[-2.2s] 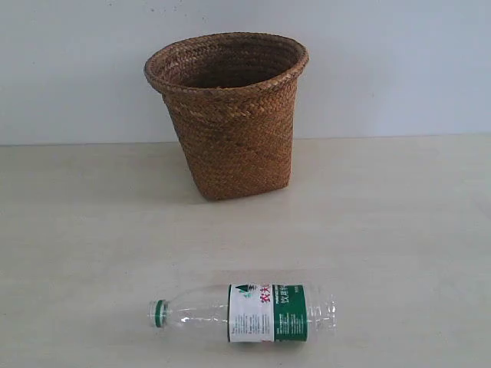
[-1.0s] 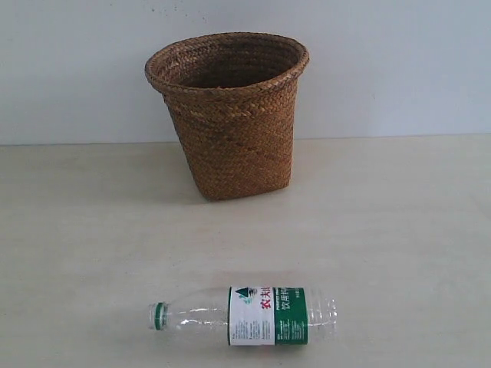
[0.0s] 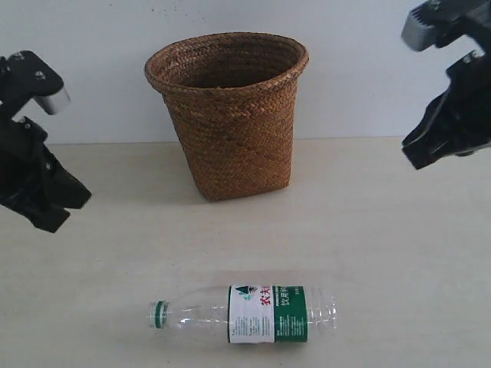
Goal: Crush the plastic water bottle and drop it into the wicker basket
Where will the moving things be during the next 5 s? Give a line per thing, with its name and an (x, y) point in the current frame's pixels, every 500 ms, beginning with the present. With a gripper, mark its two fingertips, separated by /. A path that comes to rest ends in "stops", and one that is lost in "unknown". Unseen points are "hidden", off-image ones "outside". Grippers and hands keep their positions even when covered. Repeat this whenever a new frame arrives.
robot's left gripper: (83, 194)/(85, 197) (132, 244)/(129, 281) (166, 276)/(156, 323) (165, 294)/(156, 340) (176, 302)/(168, 342) (175, 307)/(170, 335) (175, 308)/(170, 335) (173, 310)/(168, 338) (173, 310)/(169, 338) (173, 315)/(170, 342) (171, 314)/(168, 342)
robot's right gripper: (410, 150)/(411, 150) (338, 211)/(338, 211) (324, 232)/(324, 232) (320, 246)/(320, 246) (319, 253)/(319, 252) (266, 271)/(267, 271) (237, 298)/(237, 298) (237, 319)/(237, 319) (240, 328)/(240, 328) (248, 327)/(248, 327) (271, 282)/(272, 282)

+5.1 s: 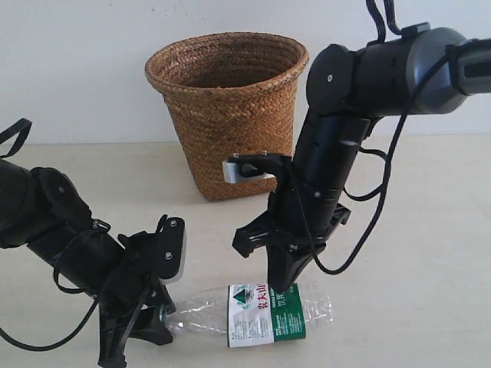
clear plastic water bottle with green and white label: (245, 314) (244, 317) (244, 320) (246, 317) (249, 310) (254, 268) (232, 169) (216, 97) hidden hidden hidden
robot's left gripper: (171, 314)/(168, 342) (171, 314)/(168, 342) (171, 315)/(168, 342) (172, 315)/(168, 342) (172, 316)/(168, 344) (187, 259)/(182, 287) (166, 25)/(180, 49) (164, 7)/(194, 43) (175, 53)/(177, 56) (89, 150)/(91, 152) (40, 148)/(43, 150)
robot's right gripper: (275, 288)/(275, 288) (283, 310)/(283, 309) (287, 332)/(287, 332) (289, 334)/(289, 334) (309, 278)/(309, 278) (432, 193)/(432, 193) (457, 170)/(457, 169) (440, 169)/(440, 169) (469, 161)/(469, 161) outside outside

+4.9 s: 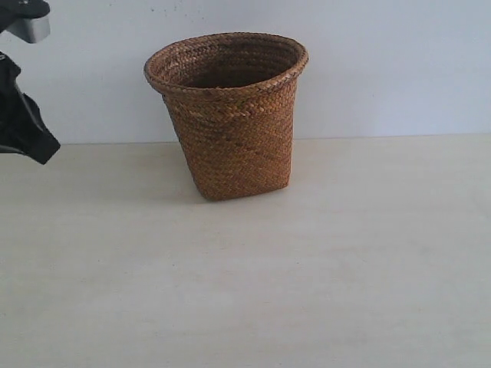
robot's left gripper: (48, 146)/(51, 148) outside outside outside outside outside outside outside stops

